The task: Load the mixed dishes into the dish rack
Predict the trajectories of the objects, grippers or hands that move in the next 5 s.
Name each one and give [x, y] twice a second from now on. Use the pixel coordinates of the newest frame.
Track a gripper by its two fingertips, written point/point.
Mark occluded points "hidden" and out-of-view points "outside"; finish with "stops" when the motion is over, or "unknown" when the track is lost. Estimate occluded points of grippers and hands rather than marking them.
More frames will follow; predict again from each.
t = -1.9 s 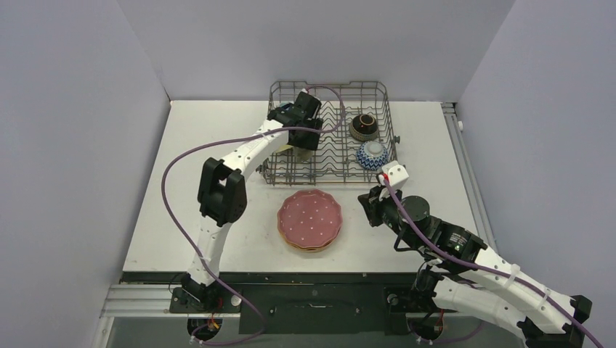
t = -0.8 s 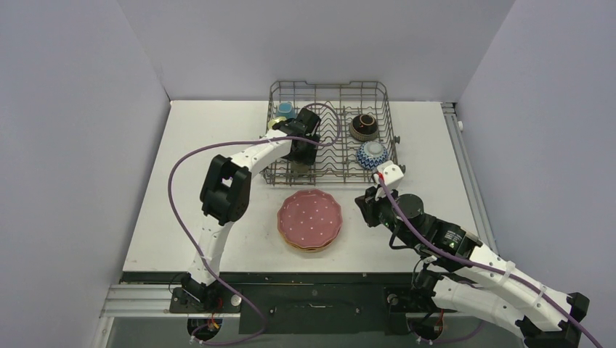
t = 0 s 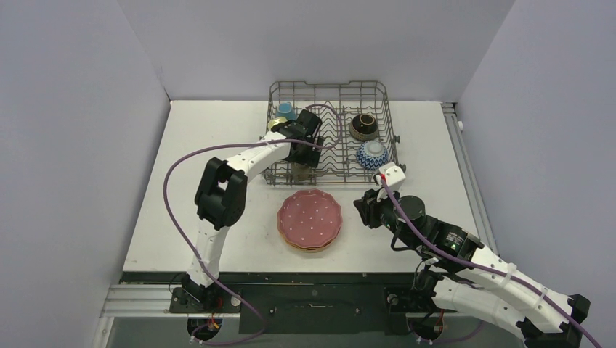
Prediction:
yellow mug: [283, 136] [283, 136] [283, 136] [283, 137] [284, 139] [284, 141] [284, 143] [285, 144] [285, 146] stops
left gripper: [291, 164]/[315, 168] [290, 152]/[317, 156] [292, 122]/[317, 127] [292, 120]/[316, 125] [292, 123]/[315, 128] [291, 126]/[315, 131] [291, 129]/[314, 134] [290, 132]/[313, 137] [290, 135]/[313, 140] [290, 138]/[312, 143] [289, 140]/[311, 146]

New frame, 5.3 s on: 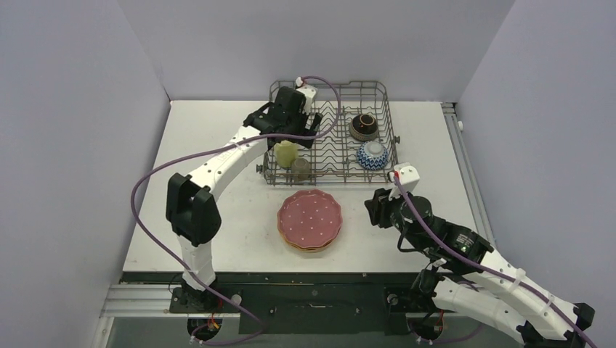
wire dish rack: [329, 135] [329, 135] [329, 135] [329, 135] [329, 135] [329, 135] [329, 135] [326, 136] [320, 139] [316, 142] [316, 143]
small grey-beige cup: [301, 169] [301, 169] [301, 169] [301, 169] [301, 169] [301, 169] [301, 169] [295, 169] [285, 169] stops
yellow mug: [286, 151] [286, 150] [286, 150] [286, 150] [286, 150] [286, 150] [286, 150] [282, 149] [273, 147] stops
dark brown bowl: [364, 126] [364, 126] [364, 126] [364, 126] [364, 126] [364, 126] [364, 126] [362, 129] [358, 136] [356, 139] [356, 140]
blue and white patterned bowl: [372, 155] [372, 155] [372, 155] [372, 155] [372, 155] [372, 155] [372, 155] [367, 160] [359, 166] [356, 170] [356, 171]
left gripper: [289, 142]/[311, 148] [291, 159]/[312, 165] [271, 183]/[291, 189] [267, 204]/[282, 210] [263, 215]/[276, 221] [259, 217]/[272, 224] [256, 217]/[269, 223] [256, 217]/[268, 222] [264, 221]/[277, 225] [278, 221]/[292, 212] [284, 224]/[295, 216]
right gripper: [365, 202]/[373, 224] [384, 181]/[385, 206] [390, 157]/[391, 179] [391, 151]/[394, 165] [392, 150]/[396, 158] [391, 151]/[396, 157] [391, 153]/[396, 159] [386, 160]/[391, 166] [375, 170]/[380, 176] [373, 175]/[378, 181] [373, 177]/[378, 183]

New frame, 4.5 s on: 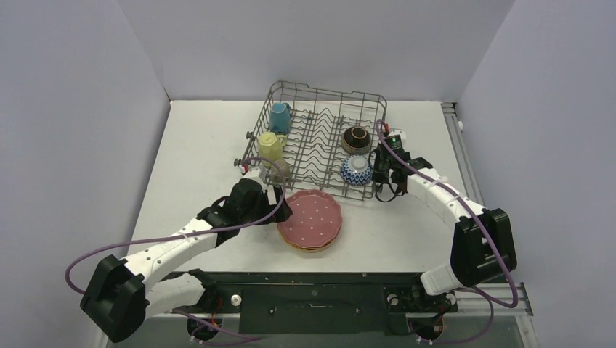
wire dish rack: [316, 142] [316, 143] [316, 143] [316, 143] [314, 144] [310, 145] [298, 147] [290, 149] stops
small grey-beige cup: [280, 170] [280, 170] [280, 170] [280, 170] [278, 170] [273, 169] [256, 166] [243, 164] stops
yellow mug: [270, 148] [270, 148] [270, 148] [270, 148] [269, 148] [265, 146] [252, 142] [242, 140] stops
blue mug: [280, 117] [280, 117] [280, 117] [280, 117] [280, 117] [278, 116] [271, 114] [265, 113] stops
dark brown bowl: [356, 139] [356, 140] [356, 140] [356, 140] [355, 141] [352, 143] [339, 151] [329, 157] stops
blue and white patterned bowl: [356, 170] [356, 171] [356, 171] [356, 171] [354, 172] [349, 174] [330, 182] [315, 187] stops
pink polka-dot plate: [309, 218] [309, 218] [313, 218] [315, 222] [316, 236] [319, 253] [317, 260] stops
yellow plate: [309, 222] [309, 222] [312, 223] [314, 226] [316, 239] [318, 256] [316, 263] stops
left gripper: [278, 221]/[292, 212] [284, 224]/[295, 216] [286, 227]/[293, 221] [285, 232]/[291, 227] [286, 245]/[292, 240] [287, 260]/[293, 256] [285, 266]/[291, 262] [283, 269]/[292, 262] [279, 249]/[291, 240] [273, 221]/[288, 212] [269, 203]/[285, 194]
right gripper: [373, 175]/[378, 181] [373, 177]/[378, 183] [372, 179]/[377, 184] [372, 179]/[377, 185] [370, 182]/[375, 188] [364, 186]/[368, 192] [339, 194]/[344, 199] [318, 198]/[323, 205] [324, 193]/[329, 203] [340, 186]/[344, 198] [352, 182]/[355, 195]

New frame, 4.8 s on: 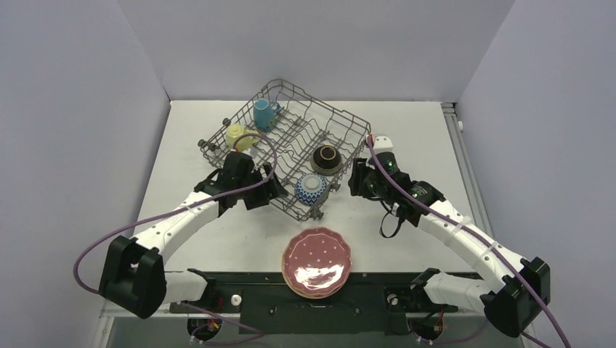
wire dish rack: [288, 149] [288, 149] [288, 149] [292, 149] [301, 149] [311, 148] stops
yellow mug: [240, 139] [239, 139] [239, 139] [243, 140] [252, 141] [261, 144] stops
blue mug: [264, 113] [264, 113] [264, 113] [267, 114] [275, 114] stops
dark brown bowl: [326, 159] [326, 159] [326, 159] [331, 159] [339, 158] [349, 154] [350, 152] stops
blue and white patterned bowl: [311, 188] [311, 188] [311, 188] [316, 188] [326, 188] [341, 185] [343, 184] [344, 183] stops
left gripper: [269, 203]/[287, 193] [269, 203]/[282, 196] [269, 203]/[276, 198] [276, 201]/[286, 197] [291, 196]/[300, 194] [319, 188]/[329, 182] [314, 190]/[327, 185] [310, 193]/[326, 189] [305, 197]/[324, 188] [304, 204]/[323, 188] [310, 204]/[326, 191]
right gripper: [350, 181]/[353, 194] [355, 184]/[358, 198] [360, 187]/[364, 202] [363, 190]/[367, 203] [368, 191]/[371, 204] [373, 191]/[375, 204] [373, 187]/[376, 200] stops

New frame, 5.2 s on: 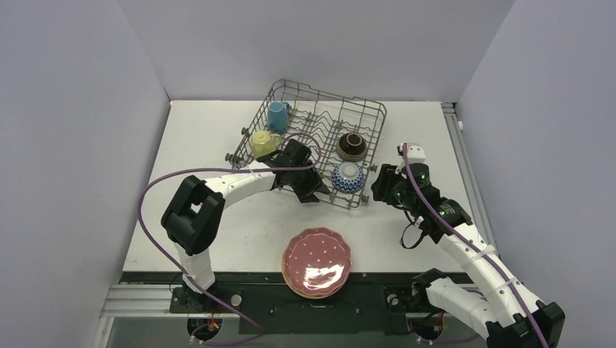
wire dish rack: [311, 144] [310, 144] [307, 146] [299, 149] [294, 151] [296, 152] [300, 151] [310, 148] stops
yellow mug: [264, 145] [262, 144] [258, 141] [251, 137] [249, 132] [254, 127] [262, 121] [272, 118] stops
blue mug: [278, 116] [279, 115] [278, 114] [276, 113] [278, 112] [287, 111] [299, 109] [308, 106] stops
dark brown bowl: [351, 146] [351, 148] [346, 153] [335, 161] [327, 167] [325, 172] [326, 175] [334, 173] stops
blue and white patterned bowl: [347, 177] [345, 179] [337, 183] [319, 189] [305, 194] [298, 194] [295, 194] [304, 191] stops
left gripper: [314, 201]/[328, 192] [312, 200]/[324, 194] [300, 201]/[312, 196] [275, 200]/[286, 196] [256, 198]/[267, 194] [249, 192]/[259, 188] [246, 185]/[255, 182] [256, 181]/[269, 178] [260, 184]/[278, 180] [262, 203]/[279, 199] [267, 229]/[281, 224]
right gripper: [372, 186]/[375, 200] [368, 188]/[373, 200] [367, 188]/[373, 200] [363, 185]/[368, 196] [361, 180]/[365, 190] [361, 172]/[364, 182] [362, 170]/[365, 180] [364, 191]/[370, 201] [363, 206]/[372, 217] [355, 223]/[365, 233] [349, 236]/[357, 247]

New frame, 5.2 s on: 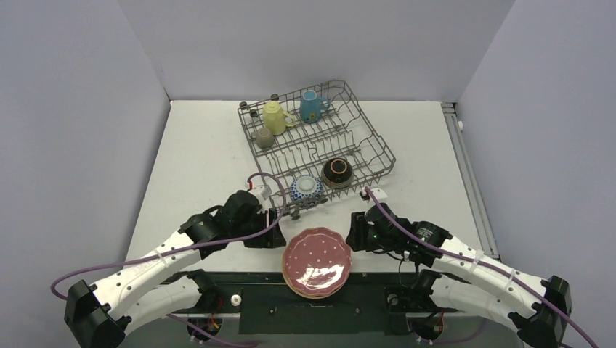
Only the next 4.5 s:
left gripper: [271, 247]/[285, 243] [279, 260]/[290, 257] [280, 262]/[288, 259] [280, 262]/[287, 260] [280, 262]/[288, 260] [282, 264]/[290, 260] [284, 264]/[293, 259] [289, 263]/[299, 259] [296, 264]/[307, 261] [298, 268]/[309, 265]
right gripper: [346, 240]/[353, 250] [346, 245]/[353, 254] [345, 246]/[352, 256] [342, 248]/[350, 257] [342, 250]/[350, 258] [345, 251]/[353, 259] [349, 250]/[357, 258] stops

